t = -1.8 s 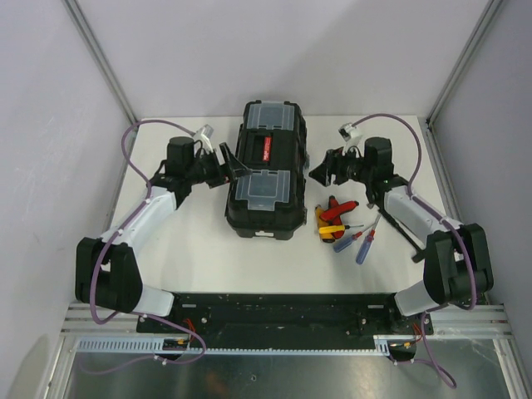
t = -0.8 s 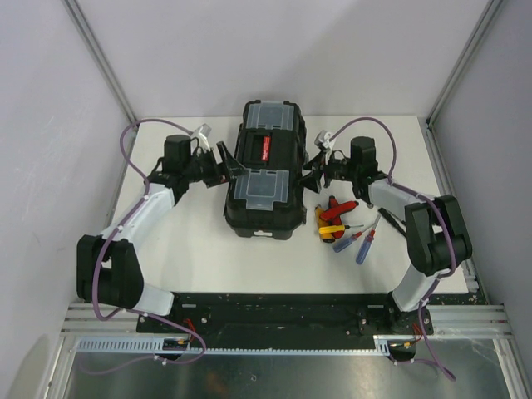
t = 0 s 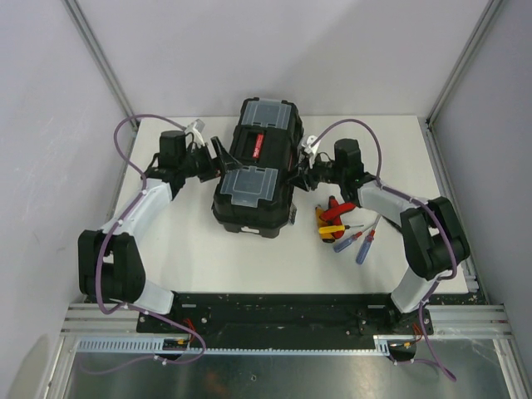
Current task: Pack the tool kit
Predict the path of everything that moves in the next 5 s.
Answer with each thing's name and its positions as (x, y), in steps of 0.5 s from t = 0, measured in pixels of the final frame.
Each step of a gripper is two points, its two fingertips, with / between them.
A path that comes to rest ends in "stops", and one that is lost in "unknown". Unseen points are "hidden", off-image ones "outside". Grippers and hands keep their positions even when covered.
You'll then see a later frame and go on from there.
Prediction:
black toolbox: (258, 168) (258, 166) (256, 164) (255, 162) (253, 162) (251, 162) (249, 160) (246, 159) stops
robot's left gripper: (226, 172)/(242, 165) (220, 165)/(238, 159) (208, 150)/(231, 154) (229, 164)/(256, 175) (233, 153)/(262, 160) (228, 156)/(257, 164) (225, 152)/(255, 160) (216, 140)/(248, 150) (253, 188)/(272, 208) (266, 210)/(276, 216) (264, 219)/(271, 224)
robot's right gripper: (286, 179)/(289, 173) (285, 171)/(289, 165) (280, 164)/(283, 157) (275, 161)/(278, 153) (269, 159)/(272, 152) (267, 157)/(270, 150) (263, 155)/(266, 148) (256, 150)/(260, 143) (252, 148)/(256, 141) stops

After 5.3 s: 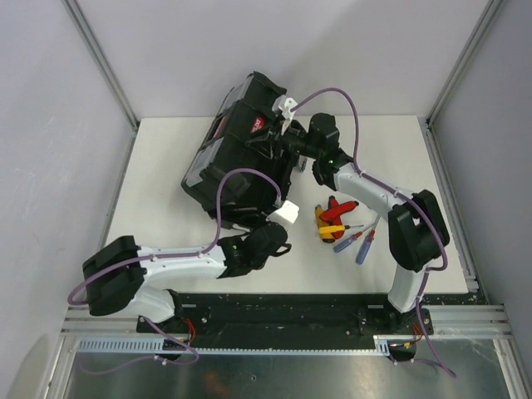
black toolbox: (243, 155) (242, 153) (244, 154) (252, 161) (255, 161) (256, 160) (255, 158) (253, 155) stops
robot's left gripper: (269, 221)/(275, 225) (275, 219)/(281, 222) (278, 218)/(284, 222) (279, 217)/(285, 220) (279, 216)/(285, 219) (281, 215)/(287, 219) (277, 224)/(283, 227) (265, 226)/(272, 228) (261, 199)/(274, 203) (255, 170)/(286, 184) (268, 176)/(285, 197)
robot's right gripper: (248, 140)/(252, 134) (239, 131)/(242, 125) (229, 111)/(229, 111) (229, 106)/(229, 106) (317, 81)/(319, 81) (294, 159)/(304, 165) (286, 172)/(294, 177) (281, 172)/(288, 176) (281, 169)/(285, 172) stops

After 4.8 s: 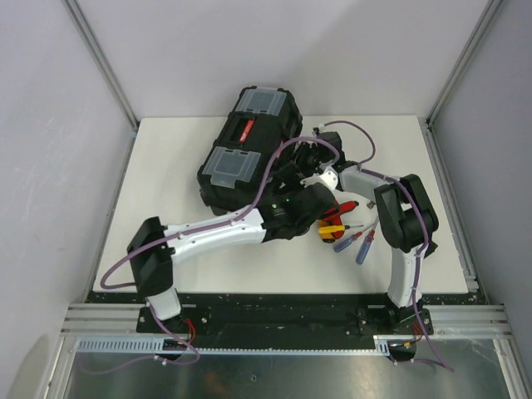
black toolbox: (250, 153) (250, 153) (250, 153) (250, 153) (250, 153) (243, 145) (238, 142) (232, 140) (228, 139) (224, 138) (229, 142)
robot's left gripper: (270, 172)/(291, 192) (267, 186)/(281, 208) (270, 188)/(280, 208) (262, 181)/(272, 197) (261, 180)/(270, 195) (241, 155)/(257, 165) (211, 140)/(235, 146) (174, 132)/(202, 129) (159, 132)/(184, 123) (151, 137)/(173, 126) (155, 169)/(175, 158)
robot's right gripper: (280, 169)/(284, 171) (280, 168)/(284, 170) (281, 167)/(284, 170) (281, 167)/(284, 169) (281, 167)/(284, 169) (280, 166)/(284, 168) (280, 165)/(283, 167) (279, 163)/(282, 166) (278, 162)/(282, 165) (279, 160)/(283, 162) (291, 149)/(294, 151)

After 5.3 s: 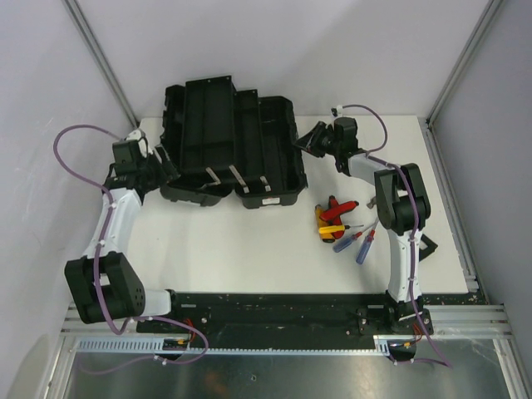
red utility knife: (339, 210) (339, 210) (339, 210) (339, 210) (339, 210) (339, 210) (339, 210) (338, 209) (328, 192) (308, 152) (280, 150)
robot's left gripper: (162, 180)/(180, 171) (167, 192)/(183, 182) (159, 201)/(177, 185) (128, 201)/(149, 181) (133, 192)/(155, 172) (155, 168)/(180, 157) (163, 167)/(188, 159) (164, 168)/(189, 160) (170, 168)/(195, 161) (173, 168)/(199, 161) (167, 163)/(194, 155)
robot's right gripper: (294, 145)/(297, 147) (296, 145)/(299, 147) (296, 145)/(299, 148) (308, 150)/(314, 154) (320, 152)/(341, 162) (347, 200)/(371, 215) (331, 207)/(352, 222) (334, 200)/(351, 215) (338, 200)/(342, 204) (313, 144)/(320, 147) (272, 152)/(280, 153)

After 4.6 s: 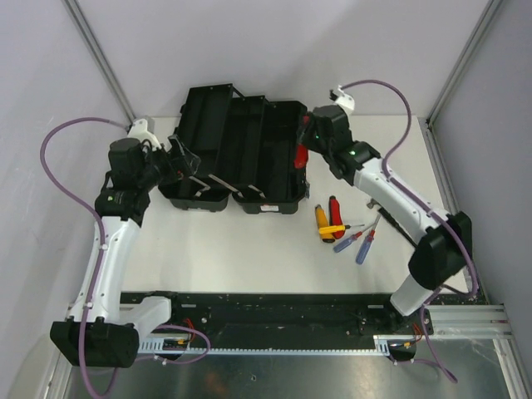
red utility knife: (303, 143) (278, 154) (269, 166) (259, 168) stops
red and black utility knife: (336, 217) (336, 217) (336, 217) (336, 217) (336, 217) (336, 211) (337, 204) (338, 199) hidden (283, 145) (276, 178)
yellow screwdriver: (339, 228) (339, 228) (339, 228) (339, 228) (339, 228) (339, 223) (339, 216) (335, 214) (328, 220) stops
robot's right gripper: (302, 133)/(310, 136) (272, 159)/(279, 160) (270, 158)/(279, 159) (274, 152)/(289, 153) (327, 148)/(347, 153) (327, 205)/(345, 207) (331, 210)/(340, 211) (335, 173)/(344, 174) (327, 147)/(337, 147) (276, 134)/(285, 135) (273, 170)/(281, 171)

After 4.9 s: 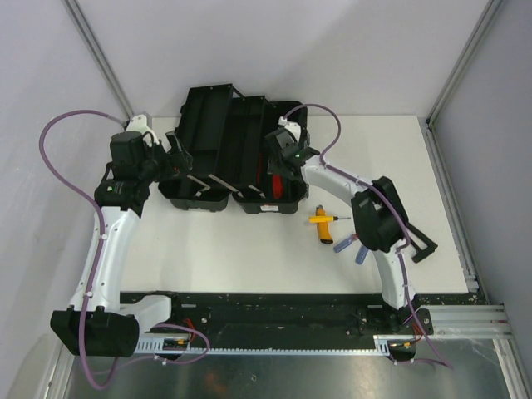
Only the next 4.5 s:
yellow utility knife: (323, 224) (323, 224) (323, 224) (323, 224) (323, 224) (322, 225) (322, 225) (322, 218) (321, 185) (295, 162)
yellow screwdriver: (328, 219) (328, 219) (328, 219) (328, 219) (329, 220) (335, 233) (336, 232) (341, 226) (341, 219) (340, 216)
robot's right gripper: (274, 168)/(282, 169) (271, 169)/(283, 170) (296, 161)/(312, 162) (329, 200)/(331, 201) (326, 214)/(328, 215) (330, 226)/(333, 226) (311, 224)/(325, 224) (317, 215)/(323, 215) (329, 177)/(335, 178) (286, 150)/(292, 150)

